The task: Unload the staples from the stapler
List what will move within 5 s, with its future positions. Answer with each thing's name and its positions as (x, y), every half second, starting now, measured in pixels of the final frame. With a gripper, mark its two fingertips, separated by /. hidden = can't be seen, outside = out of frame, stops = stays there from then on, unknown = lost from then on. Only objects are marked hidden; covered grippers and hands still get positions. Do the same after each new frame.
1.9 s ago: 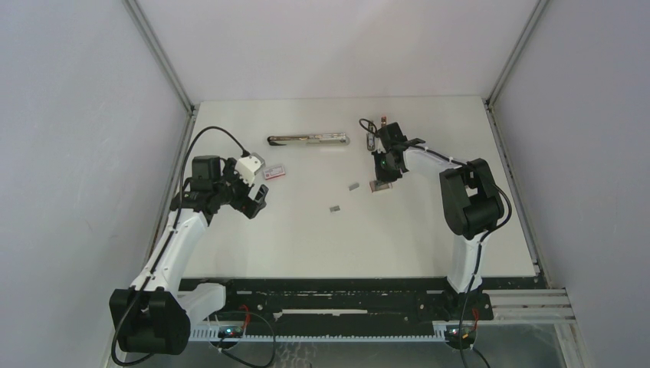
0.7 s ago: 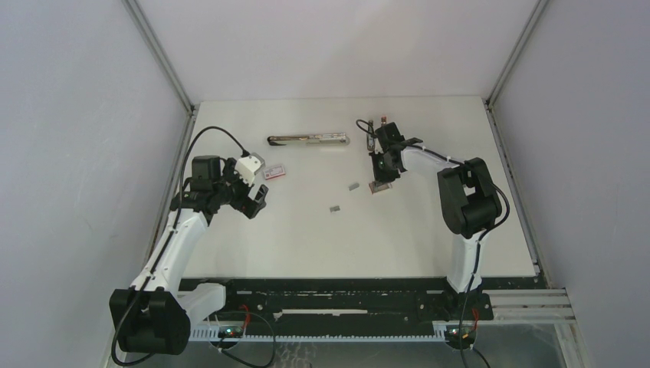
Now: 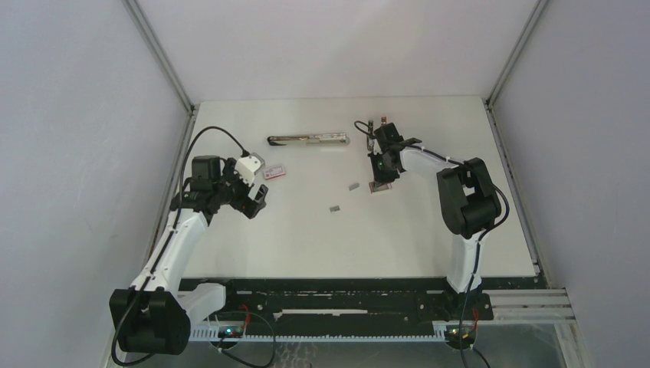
robot's right gripper: (375, 185)/(377, 185) (374, 178)/(376, 178) (370, 177)/(372, 177) (372, 180)/(373, 180) (372, 180)/(373, 180) (370, 180)/(376, 179) (369, 185)/(378, 182) (371, 187)/(378, 185) (372, 187)/(377, 185) (370, 184)/(379, 182) (359, 180)/(367, 176)

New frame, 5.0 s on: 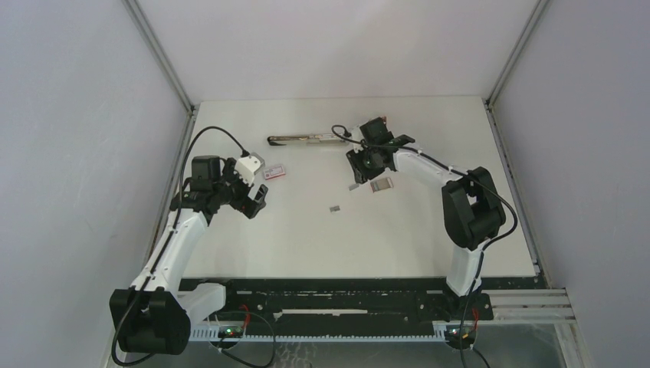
robot's right gripper: (357, 181)/(364, 177) (347, 182)/(353, 173) (351, 180)/(353, 171) (355, 185)/(356, 175) (355, 186)/(356, 176) (354, 190)/(355, 180) (354, 190)/(354, 183) (353, 191)/(353, 186) (352, 184)/(354, 179) (359, 190)/(360, 183) (358, 193)/(358, 188)

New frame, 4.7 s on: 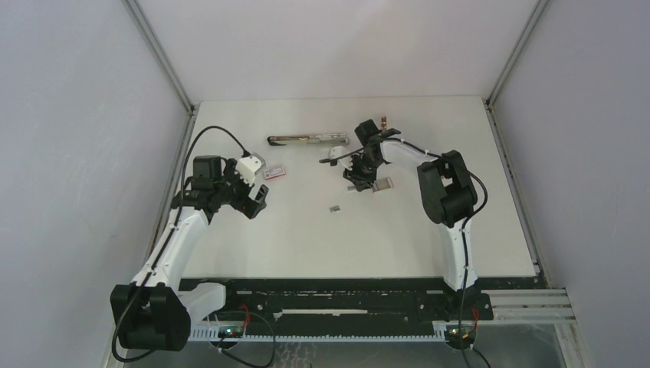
silver staple strip: (352, 188) (352, 188) (351, 188) (350, 187) (348, 182) (350, 194) (345, 202) stops
robot's right gripper: (358, 190)/(359, 184) (358, 192)/(357, 188) (357, 191)/(357, 189) (356, 191)/(356, 189) (353, 185)/(354, 184) (356, 198)/(356, 198) (349, 206)/(350, 206) stops

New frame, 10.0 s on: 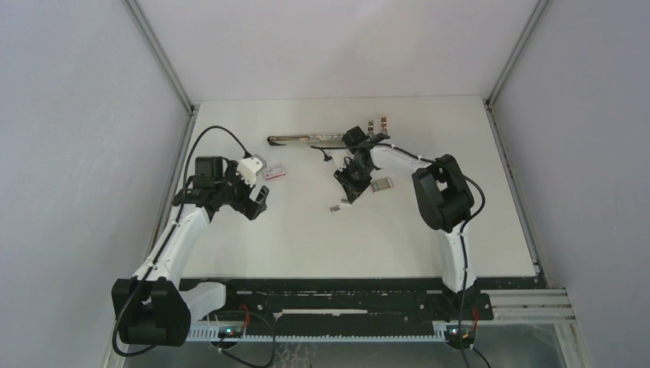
silver staple strip: (346, 201) (346, 201) (346, 202) (345, 202) (345, 202) (345, 202) (346, 202) (346, 202) (347, 200) (349, 197) (362, 190)
robot's right gripper: (350, 202)/(352, 199) (350, 203)/(352, 201) (350, 204)/(352, 201) (349, 203)/(352, 199) (347, 201)/(349, 197) (346, 199)/(348, 194) (344, 202)/(345, 197) (344, 203)/(346, 199) (344, 199)/(345, 199) (348, 196)/(348, 196) (372, 171)/(372, 171)

